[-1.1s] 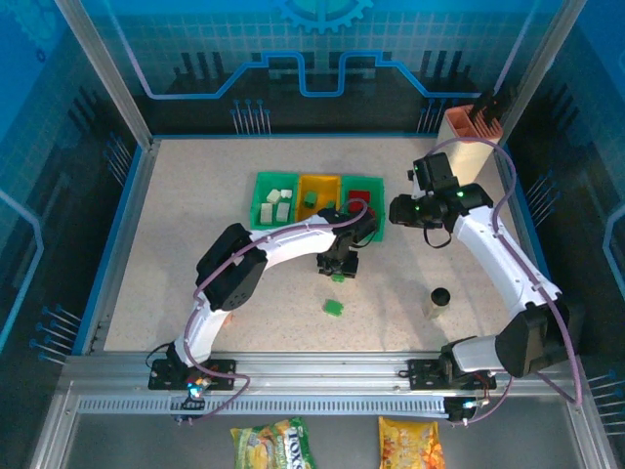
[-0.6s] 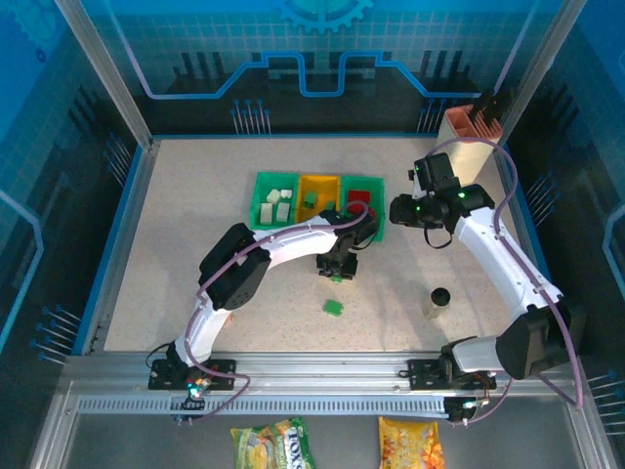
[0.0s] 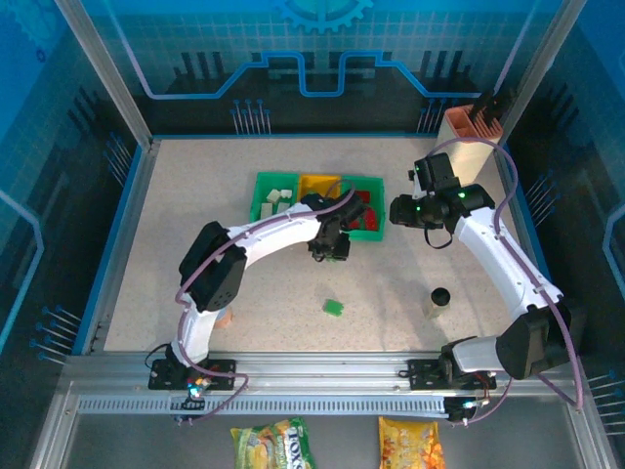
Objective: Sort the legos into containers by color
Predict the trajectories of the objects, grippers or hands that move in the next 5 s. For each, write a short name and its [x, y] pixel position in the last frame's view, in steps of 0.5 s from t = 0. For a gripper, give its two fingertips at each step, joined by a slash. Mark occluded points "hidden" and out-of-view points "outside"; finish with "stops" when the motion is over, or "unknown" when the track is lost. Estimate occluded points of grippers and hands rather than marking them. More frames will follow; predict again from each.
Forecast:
green lego brick: [330, 257] hidden [315, 208] [315, 208] hidden hidden [315, 208] [315, 208] [315, 208] [315, 208] hidden
green lego brick: [333, 308] [333, 308] [333, 308] [333, 308] [333, 308] [333, 308] [333, 308] [333, 308] [333, 308] [330, 305] [319, 285]
robot's left gripper: [325, 255]/[337, 256] [310, 220]/[322, 220] [312, 206]/[324, 207] [308, 206]/[321, 208] [304, 208]/[318, 210] [313, 250]/[328, 253] [320, 283]/[337, 287] [324, 301]/[344, 307] [322, 307]/[340, 312] [323, 307]/[338, 311] [313, 286]/[328, 288]

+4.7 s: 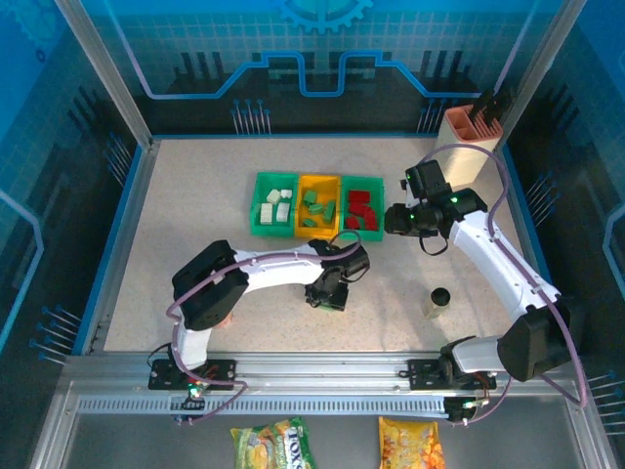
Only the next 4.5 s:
green lego brick: [328, 304] [313, 272] [310, 234] [313, 199] [319, 189] [324, 196] stops
robot's left gripper: [320, 302]/[335, 306] [306, 275]/[322, 277] [301, 228]/[316, 229] [310, 195]/[325, 195] [315, 184]/[329, 183] [318, 184]/[335, 183] [302, 180]/[321, 180] [229, 208]/[263, 201] [187, 232]/[221, 223] [192, 223]/[225, 218]
robot's right gripper: [390, 225]/[406, 226] [390, 226]/[406, 227] [394, 227]/[410, 228] [396, 228]/[413, 229] [402, 229]/[419, 231] [403, 229]/[420, 231] [410, 229]/[434, 231] [413, 221]/[448, 225] [420, 223]/[455, 227] [407, 219]/[440, 216]

